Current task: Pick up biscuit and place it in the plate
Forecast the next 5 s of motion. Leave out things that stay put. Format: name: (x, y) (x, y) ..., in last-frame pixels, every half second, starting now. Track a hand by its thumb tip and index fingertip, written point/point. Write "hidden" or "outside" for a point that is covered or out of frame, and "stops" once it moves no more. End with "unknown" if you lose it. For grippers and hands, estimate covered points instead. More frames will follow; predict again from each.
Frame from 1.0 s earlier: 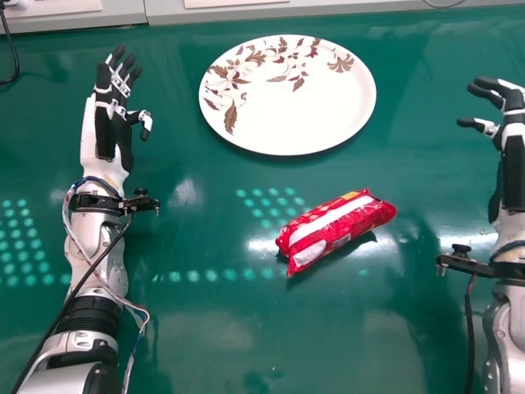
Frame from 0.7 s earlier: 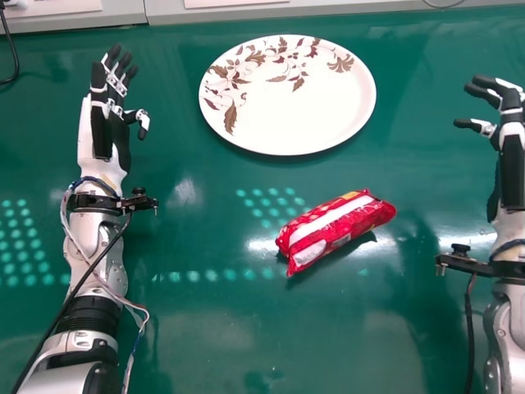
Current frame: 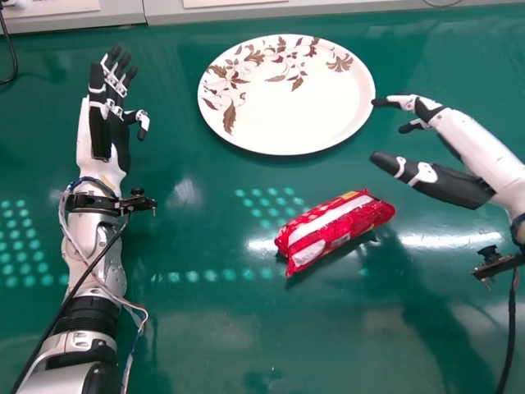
red biscuit packet: (333, 229) (333, 229) (333, 229) (333, 229) (333, 229) (333, 229) (323, 200) (317, 185) (308, 144) (298, 97) (293, 63)
right robot hand: (374, 158)/(375, 103) (328, 201)/(330, 129) (318, 236)/(310, 169) (322, 252)/(309, 182) (326, 268)/(311, 199) (313, 254)/(304, 190) (308, 218)/(314, 175) (303, 201)/(313, 160) (293, 160)/(307, 117) (281, 111)/(299, 65) (274, 75)/(295, 30)

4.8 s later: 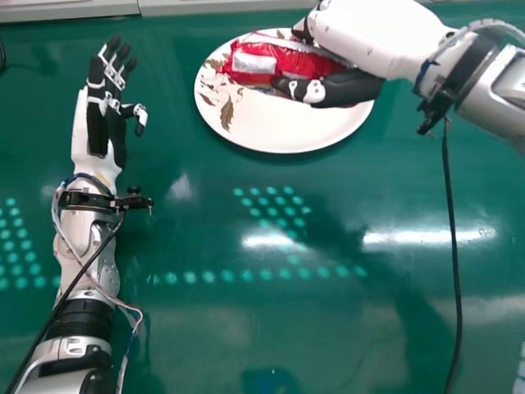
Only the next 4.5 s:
red biscuit packet: (292, 69) (294, 55) (295, 46) (293, 61) (291, 76) (290, 82) stops
left robot hand: (96, 58)/(116, 39) (97, 57)/(118, 36) (97, 56)/(119, 34) (95, 56)/(117, 34) (93, 56)/(115, 33) (95, 56)/(116, 34) (102, 58)/(130, 42) (111, 62)/(150, 57) (120, 61)/(160, 62) (117, 59)/(158, 56)
right robot hand: (274, 82)/(294, 34) (274, 63)/(297, 24) (275, 51)/(299, 17) (276, 65)/(298, 20) (278, 78)/(298, 23) (288, 68)/(312, 11) (356, 23)/(371, 1) (460, 6)/(442, 14) (496, 64)/(462, 45) (484, 114)/(451, 70)

